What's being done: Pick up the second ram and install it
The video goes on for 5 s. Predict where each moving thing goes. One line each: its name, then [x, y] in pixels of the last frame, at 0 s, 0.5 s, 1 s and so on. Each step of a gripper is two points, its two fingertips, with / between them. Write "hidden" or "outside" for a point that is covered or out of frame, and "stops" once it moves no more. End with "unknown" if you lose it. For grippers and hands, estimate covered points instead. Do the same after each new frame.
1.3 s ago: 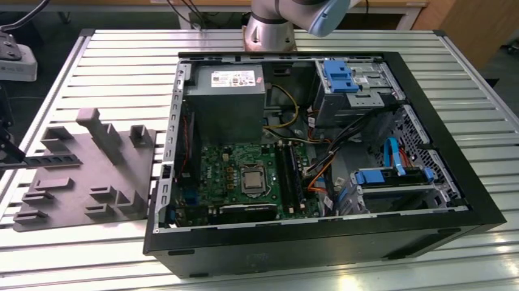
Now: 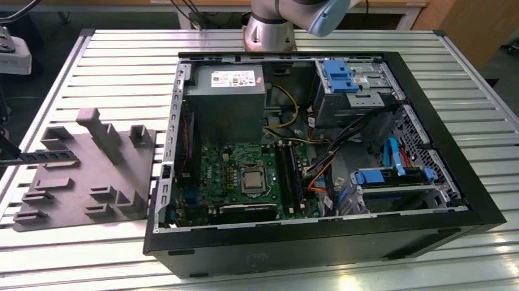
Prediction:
RAM stick: [32, 158] [30, 156] [28, 154] [26, 153] [24, 151] [21, 149] [19, 146] [16, 144] [14, 143] [12, 140] [9, 138]
gripper: [12, 160]/[12, 161] [11, 159]/[10, 160] [8, 157]/[8, 158] [5, 155]/[5, 156] [2, 153]/[2, 154] outside outside outside outside outside outside

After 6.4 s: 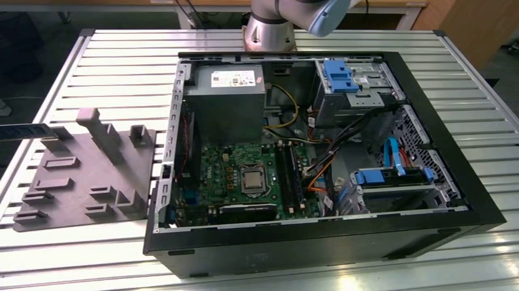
RAM stick: [2, 132] [1, 129] [1, 127] [0, 125] [0, 122] [0, 118] [0, 116] stops

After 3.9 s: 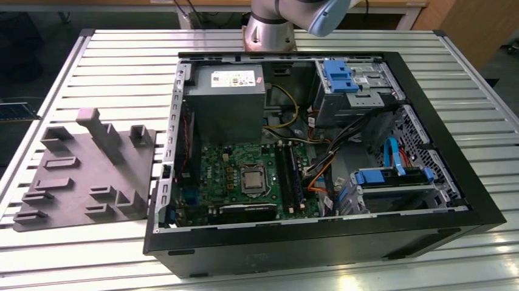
RAM stick: [0, 114] [0, 114] [0, 114] [0, 113] [0, 113] [7, 113] [14, 112] [20, 112] [27, 112] [33, 112] [40, 112]
gripper: outside outside outside outside outside outside outside [2, 113]/[1, 114] [10, 113]/[9, 114] [17, 112]/[16, 114] [24, 112]/[24, 113]

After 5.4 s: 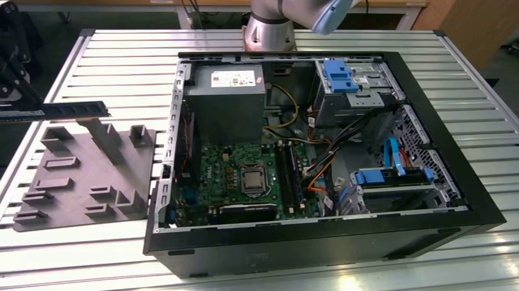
RAM stick: [45, 112] [53, 111] [61, 111] [69, 110] [77, 110] [85, 110] [91, 110] [98, 110] [104, 109] [109, 109] [115, 109]
gripper: [31, 112]/[30, 113] [39, 112]/[38, 113] [47, 111]/[47, 112] [56, 111]/[56, 112] [65, 111]/[65, 112] [72, 110]/[72, 111] [79, 110]/[79, 111] [85, 110]/[85, 111] [91, 110]/[91, 111] [97, 109]/[97, 111] [102, 109]/[102, 110]

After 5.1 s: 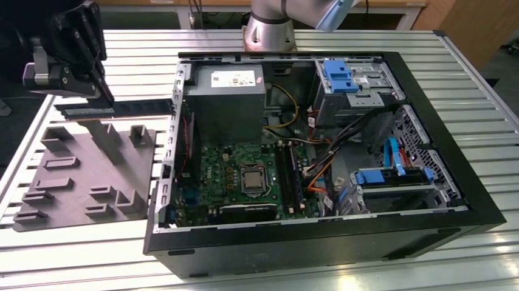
RAM stick: [116, 109] [122, 109] [127, 108] [132, 108] [139, 108] [147, 107] [154, 107] [162, 107] [169, 107] [176, 106] [182, 105]
gripper: [104, 109]/[103, 110] [109, 109]/[109, 110] [115, 109]/[115, 110] [121, 109]/[121, 110] [128, 108]/[128, 109] [136, 108]/[135, 109] [143, 108]/[143, 109] [151, 107]/[150, 108] [158, 107]/[158, 108] [166, 106]/[165, 107] [172, 105]/[172, 106]

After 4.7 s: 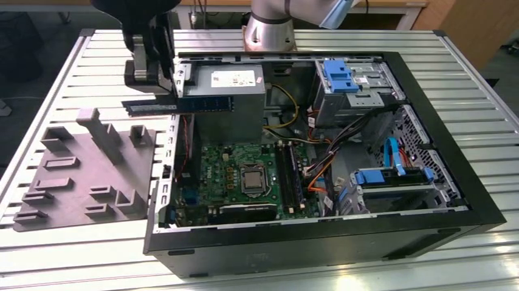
RAM stick: [178, 106] [185, 105] [192, 104] [199, 104] [206, 103] [213, 103] [219, 103] [225, 103] [230, 103] [234, 103] [237, 103]
gripper: [168, 105]/[168, 107] [174, 105]/[174, 106] [181, 104]/[181, 105] [189, 104]/[189, 105] [196, 103]/[196, 104] [204, 103]/[204, 104] [210, 102]/[210, 104] [216, 102]/[216, 103] [221, 102]/[221, 103] [225, 102]/[226, 103] [229, 103]/[229, 104]

